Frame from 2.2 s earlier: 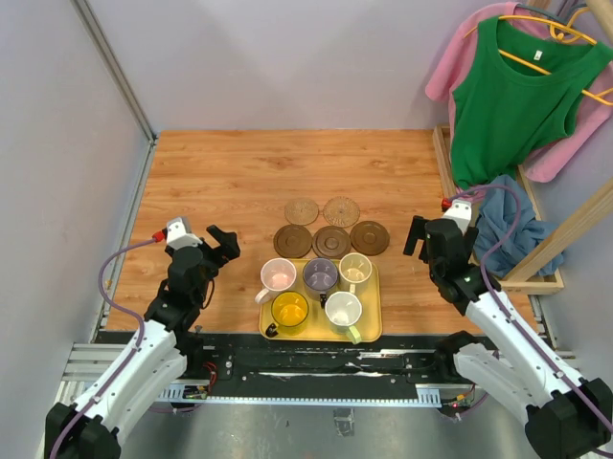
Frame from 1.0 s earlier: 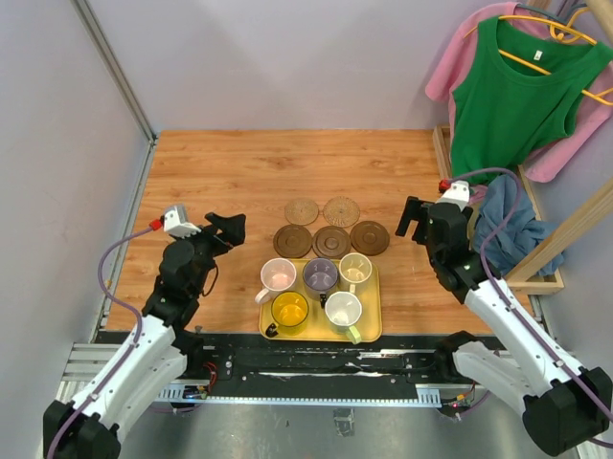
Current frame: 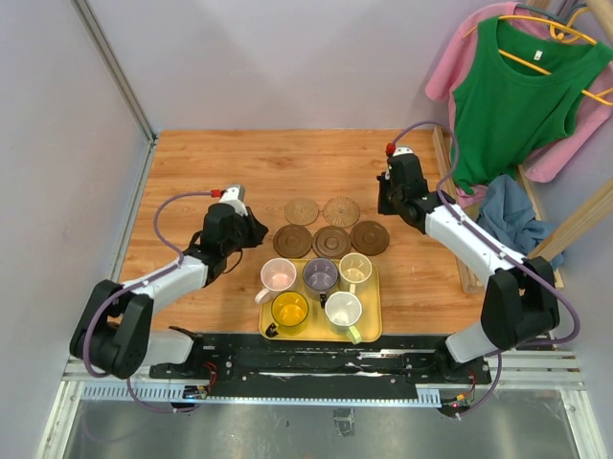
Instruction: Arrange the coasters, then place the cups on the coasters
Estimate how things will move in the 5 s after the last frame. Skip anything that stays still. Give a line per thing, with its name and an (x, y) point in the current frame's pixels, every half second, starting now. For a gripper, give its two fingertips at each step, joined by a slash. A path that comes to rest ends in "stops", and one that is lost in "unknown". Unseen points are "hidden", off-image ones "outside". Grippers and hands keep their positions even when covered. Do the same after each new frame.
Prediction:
dark brown wooden coaster: (292, 241) (292, 241) (293, 241) (278, 233) (261, 226) (249, 221) (248, 213) (249, 203) stops
dark brown wooden coaster: (331, 243) (331, 243) (331, 243) (331, 243) (331, 243) (327, 238) (324, 217) (329, 191) stops
light woven coaster: (302, 210) (302, 210) (302, 210) (302, 209) (303, 208) (302, 208) (297, 201) (288, 191) stops
light woven coaster: (341, 211) (341, 211) (341, 211) (341, 211) (341, 211) (342, 206) (351, 197) (365, 192) stops
robot's left gripper: (267, 228)/(267, 228) (290, 241)/(290, 241) (297, 245)/(297, 245) (282, 232)/(282, 232) (250, 222)/(250, 222) (245, 218)/(245, 218) (246, 208)/(247, 208) (247, 198)/(247, 198) (250, 196)/(250, 196) (255, 194)/(255, 194) (255, 194)/(255, 194)
robot's right gripper: (380, 203)/(381, 203) (362, 208)/(363, 208) (355, 213)/(356, 213) (350, 224)/(351, 224) (338, 230)/(339, 230) (327, 228)/(328, 228) (319, 208)/(320, 207) (341, 186)/(341, 186) (341, 192)/(342, 192) (331, 198)/(332, 198) (325, 200)/(325, 200)

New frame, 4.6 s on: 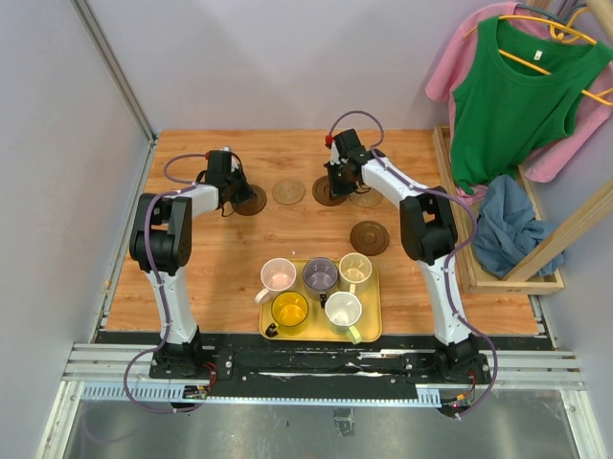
dark brown wooden coaster: (370, 238) (370, 238) (370, 238) (370, 238) (370, 238) (386, 229) (401, 215) (401, 200) (404, 190) (398, 191) (390, 194)
robot's left gripper: (255, 194)/(255, 194) (255, 194)/(255, 194) (255, 194)/(255, 194) (252, 182)/(252, 182) (252, 200)/(252, 200) (251, 201)/(251, 201) (250, 202)/(250, 202) (249, 203)/(249, 203) (250, 200)/(250, 200) (252, 197)/(253, 197) (244, 190)/(245, 190)
robot's right gripper: (330, 199)/(331, 199) (324, 200)/(324, 200) (323, 200)/(323, 199) (355, 202)/(356, 202) (371, 233)/(371, 233) (379, 234)/(380, 234) (404, 211)/(404, 211) (403, 193)/(403, 193) (407, 187)/(408, 187) (398, 189)/(398, 189) (386, 193)/(387, 193)

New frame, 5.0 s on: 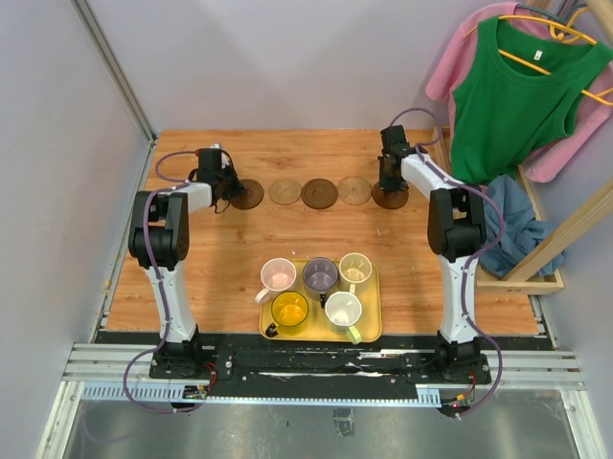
robot's left gripper: (244, 189)/(244, 189) (247, 190)/(247, 190) (255, 171)/(255, 171) (288, 182)/(288, 182) (290, 191)/(290, 191) (289, 194)/(289, 194) (286, 195)/(286, 194) stops
robot's right gripper: (385, 193)/(386, 193) (385, 194)/(386, 194) (387, 187)/(390, 187) (363, 180)/(363, 180) (354, 182)/(355, 182) (352, 192)/(352, 192) (353, 197)/(354, 197) (350, 198)/(351, 198) stops

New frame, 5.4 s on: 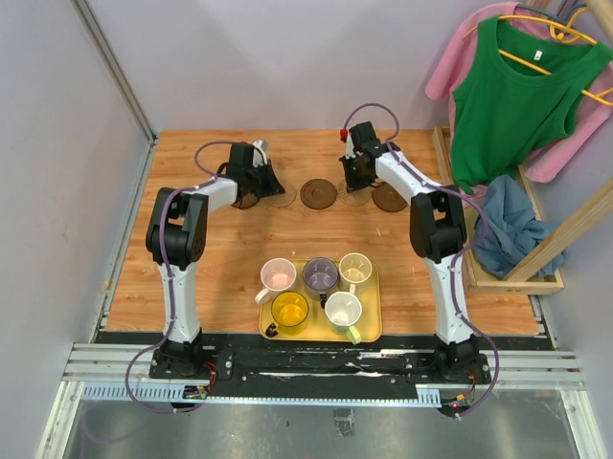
robot's left gripper: (284, 191)/(284, 191) (282, 182)/(282, 182) (272, 199)/(272, 199) (271, 206)/(271, 206) (269, 206)/(269, 206) (269, 206)/(269, 206) (269, 207)/(269, 207) (267, 204)/(267, 203) (239, 186)/(259, 182) (226, 195)/(253, 192) (227, 220)/(253, 216)
robot's right gripper: (347, 192)/(348, 191) (373, 182)/(373, 182) (394, 210)/(395, 210) (385, 214)/(386, 215) (380, 216)/(381, 216) (379, 209)/(379, 210) (380, 207)/(381, 207) (375, 197)/(377, 197) (378, 179)/(400, 177) (384, 179)/(417, 179) (377, 230)/(399, 228)

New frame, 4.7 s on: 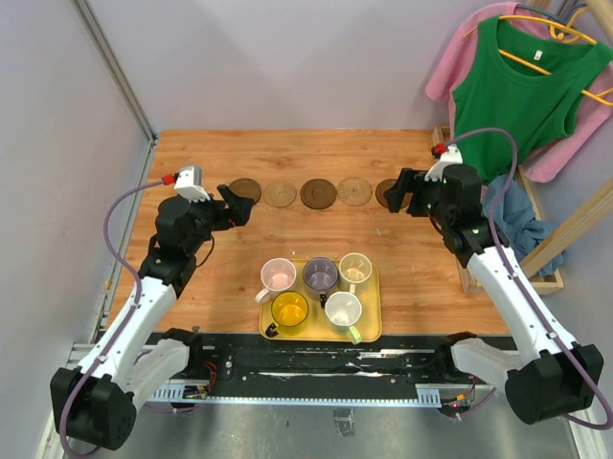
robot's left gripper: (225, 202)/(252, 199) (227, 221)/(252, 217) (231, 226)/(255, 222) (232, 225)/(255, 221) (232, 226)/(255, 222) (232, 227)/(256, 223) (234, 230)/(257, 225) (235, 231)/(258, 226) (236, 232)/(259, 227) (237, 234)/(260, 229) (237, 237)/(260, 232)
robot's right gripper: (385, 193)/(414, 194) (371, 243)/(391, 239) (365, 265)/(380, 262) (369, 265)/(372, 264) (371, 255)/(377, 252) (365, 248)/(386, 236) (370, 275)/(392, 265) (365, 287)/(384, 278) (362, 290)/(379, 283) (364, 289)/(377, 284) (365, 292)/(376, 288)

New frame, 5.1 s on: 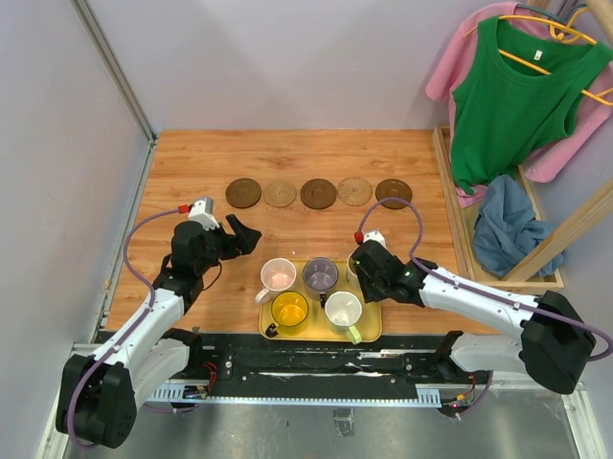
cream mug: (362, 269) (362, 269) (362, 268) (371, 256) (393, 209) (397, 181) (396, 171) (397, 174) (397, 175) (397, 179) (400, 183)
robot's left gripper: (237, 237)/(260, 232) (237, 237)/(260, 232) (237, 236)/(259, 231) (237, 235)/(259, 230) (239, 235)/(261, 229) (240, 221)/(263, 215) stops
robot's right gripper: (365, 292)/(376, 288) (367, 292)/(372, 290) (367, 292)/(372, 290) (376, 278)/(380, 276) (396, 231)/(401, 230) (401, 202)/(405, 201) (397, 189)/(401, 188) (399, 193)/(403, 193) (399, 195)/(403, 194) (399, 198)/(403, 197) (401, 202)/(405, 201)

